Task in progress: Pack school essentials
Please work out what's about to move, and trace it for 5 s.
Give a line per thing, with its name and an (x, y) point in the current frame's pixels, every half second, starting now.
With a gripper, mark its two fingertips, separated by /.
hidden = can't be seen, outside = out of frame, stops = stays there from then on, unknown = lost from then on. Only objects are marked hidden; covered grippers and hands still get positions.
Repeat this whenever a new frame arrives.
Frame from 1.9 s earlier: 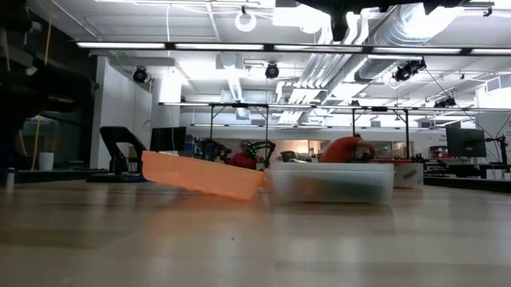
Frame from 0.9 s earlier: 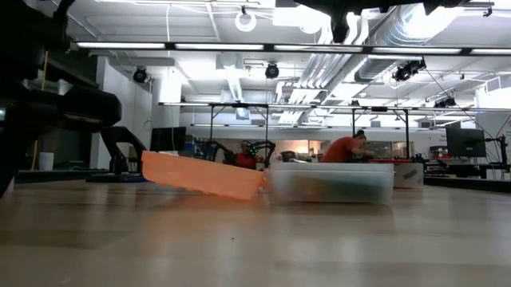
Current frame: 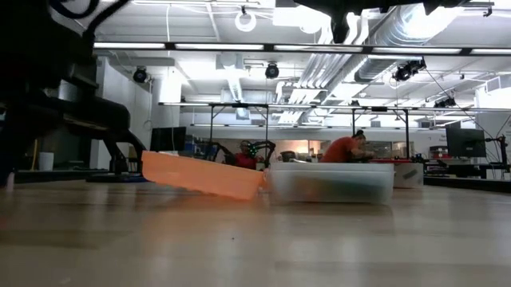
pink marker: hidden (51, 70) (120, 36) (189, 2) (194, 4) (214, 9) (235, 9) (238, 6) (259, 8) (291, 12) (321, 30)
robot's left gripper: outside (65, 84)/(56, 80) outside outside outside (225, 7)/(225, 3) (245, 0)/outside outside (240, 7)/outside outside outside
robot's right gripper: outside (293, 3)/(293, 3) (293, 6)/(293, 6) (292, 2)/(292, 2) (292, 2)/(292, 2) outside/(252, 1) outside outside outside (297, 8)/(297, 9) outside

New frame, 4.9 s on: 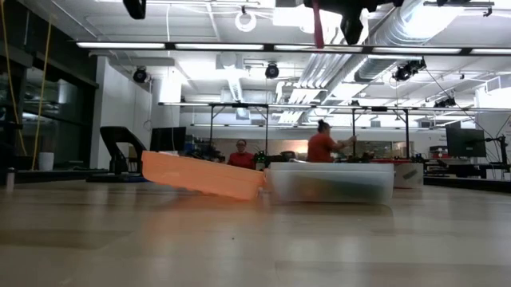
pink marker: (317, 16) (336, 87) (348, 136) (348, 152) (348, 162) stops
robot's left gripper: outside outside outside outside outside outside outside outside (109, 17)/outside outside outside
robot's right gripper: (305, 1)/(305, 1) (316, 81)/(316, 81) (328, 144)/(328, 144) (336, 156)/(340, 159) (335, 155)/(347, 162) (309, 26)/(311, 39) outside outside outside outside/(305, 2) outside/(306, 4)

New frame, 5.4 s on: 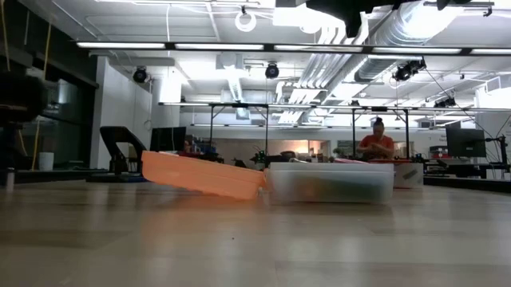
robot's left gripper: outside outside outside outside outside outside outside (136, 20)/(121, 10) outside outside outside

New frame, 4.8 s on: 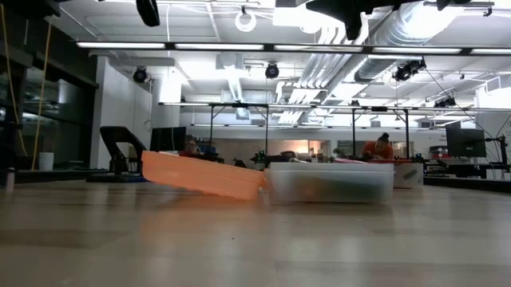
pink eraser: hidden hidden (250, 44) (296, 122) (305, 158) hidden hidden hidden hidden hidden hidden
robot's left gripper: outside outside (254, 43)/(255, 36) (307, 122)/(311, 121) (301, 155)/(303, 157) (299, 155)/(302, 158) (262, 118)/(264, 120) (211, 15)/outside outside stops
robot's right gripper: outside/(306, 7) outside/(306, 7) outside/(306, 8) (306, 1)/(306, 12) (306, 4)/(307, 15) (306, 4)/(307, 15) (306, 3)/(306, 14) outside/(306, 9) outside/(305, 2) outside/(305, 1) outside

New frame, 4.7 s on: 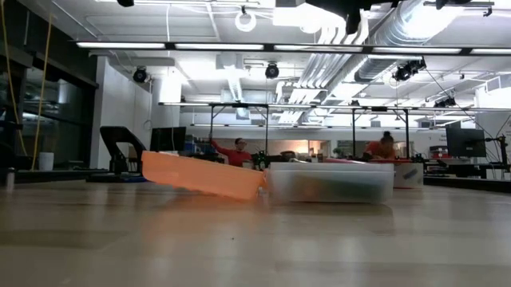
robot's left gripper: outside outside (195, 67)/(202, 65) (179, 153)/(184, 154) (170, 166)/(176, 168) (167, 174)/(175, 176) (165, 175)/(173, 176) (170, 175)/(177, 174) (171, 174)/(178, 175) (175, 169)/(182, 170) (170, 175)/(176, 176)
robot's right gripper: outside/(305, 0) outside (306, 3)/(306, 4) (307, 9)/(307, 9) stops

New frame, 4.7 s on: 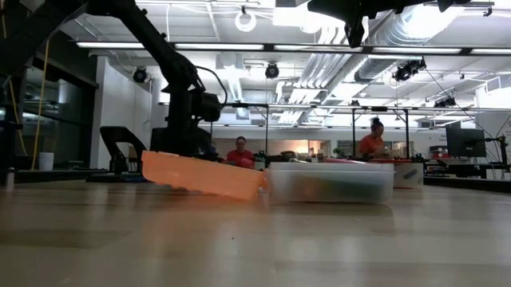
robot's left gripper: (171, 174)/(177, 176) (176, 178)/(183, 177) (174, 181)/(181, 181) (177, 182)/(178, 182) (177, 182)/(178, 182) (175, 178)/(176, 178) (220, 101)/(221, 100) outside outside outside outside
robot's right gripper: (307, 9)/(307, 9) (307, 10)/(307, 10) (307, 10)/(307, 10) (307, 10)/(307, 10) (307, 9)/(307, 9) (307, 9)/(307, 9) (307, 9)/(307, 9) (307, 6)/(307, 6) (307, 2)/(307, 2) (307, 0)/(307, 0) outside/(273, 7)

